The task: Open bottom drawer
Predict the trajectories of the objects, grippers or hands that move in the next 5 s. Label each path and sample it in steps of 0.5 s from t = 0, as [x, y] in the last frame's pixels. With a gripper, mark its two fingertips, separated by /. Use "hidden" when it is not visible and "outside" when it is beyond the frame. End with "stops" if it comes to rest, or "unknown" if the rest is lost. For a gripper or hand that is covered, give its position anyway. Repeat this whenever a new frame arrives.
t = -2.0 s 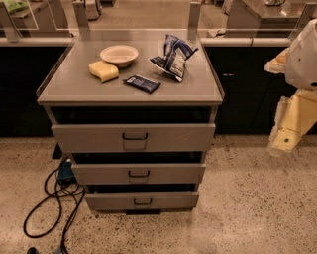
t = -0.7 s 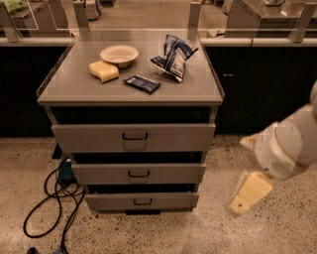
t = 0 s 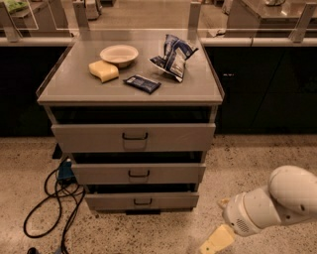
robot gripper with yellow fingers: [218, 203]/[202, 252] [215, 204]/[199, 252] [198, 210]/[185, 252] [174, 218]/[165, 252] [151, 226]/[146, 252] [161, 216]/[154, 252] [180, 198]/[171, 252] [190, 187]/[177, 238] [191, 193]/[176, 244] [192, 201]/[176, 252] outside

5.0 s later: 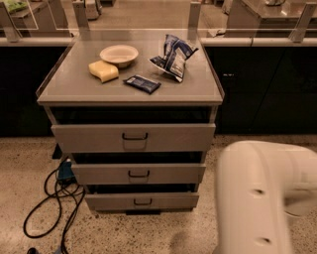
robot gripper with yellow fingers: outside outside outside outside outside [174, 246]/[171, 252] [173, 234]/[167, 252] [172, 222]/[167, 252] [170, 209]/[166, 252] [170, 195]/[160, 239] [167, 191]/[156, 236]

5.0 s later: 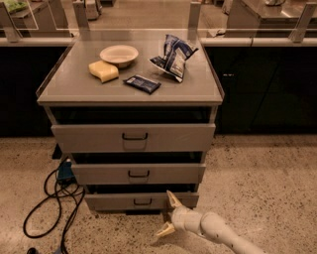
robot gripper with yellow fingers: [167, 191]/[156, 236] [165, 187]/[150, 227] [166, 186]/[150, 223] [166, 185]/[150, 223] [161, 186]/[147, 224] [155, 186]/[143, 226] [162, 184]/[148, 220] [160, 184]/[146, 220] [160, 184]/[146, 219] [162, 185]/[147, 217] [164, 185]/[149, 215]

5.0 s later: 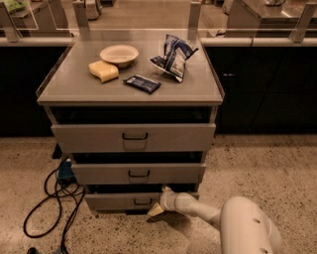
grey drawer with black handle: [142, 199] [142, 200] [142, 200] [142, 202] [141, 204] stops
robot gripper with yellow fingers: [164, 185]/[149, 215] [164, 185]/[149, 213] [162, 186]/[151, 206] [159, 191]/[151, 208] [156, 196]/[152, 209] [157, 198]/[153, 210] [161, 202]/[156, 216] [160, 200]/[155, 212] [160, 202]/[156, 213] [161, 201]/[158, 212] [163, 201]/[159, 211]

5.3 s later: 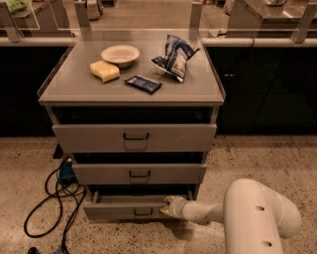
robot gripper with yellow fingers: [164, 200]/[160, 210] [164, 200]/[160, 209] [170, 193]/[159, 216] [177, 187]/[160, 222] [178, 188]/[161, 222] [173, 192]/[162, 214] [170, 196]/[163, 210] [169, 198]/[163, 210] [168, 199]/[163, 211] [168, 202]/[163, 214] [168, 206]/[163, 218]

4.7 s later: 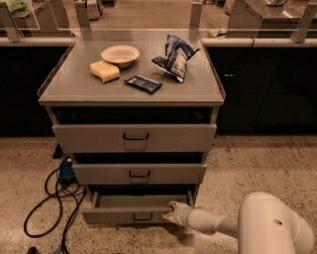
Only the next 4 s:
grey drawer with black handle: [142, 208] [141, 210] [141, 213] [141, 215] [142, 216] stops
robot gripper with yellow fingers: [168, 204]/[163, 216] [168, 208]/[163, 220] [168, 212]/[162, 225] [168, 215]/[162, 229] [169, 218]/[163, 231] [169, 221]/[163, 234] stops

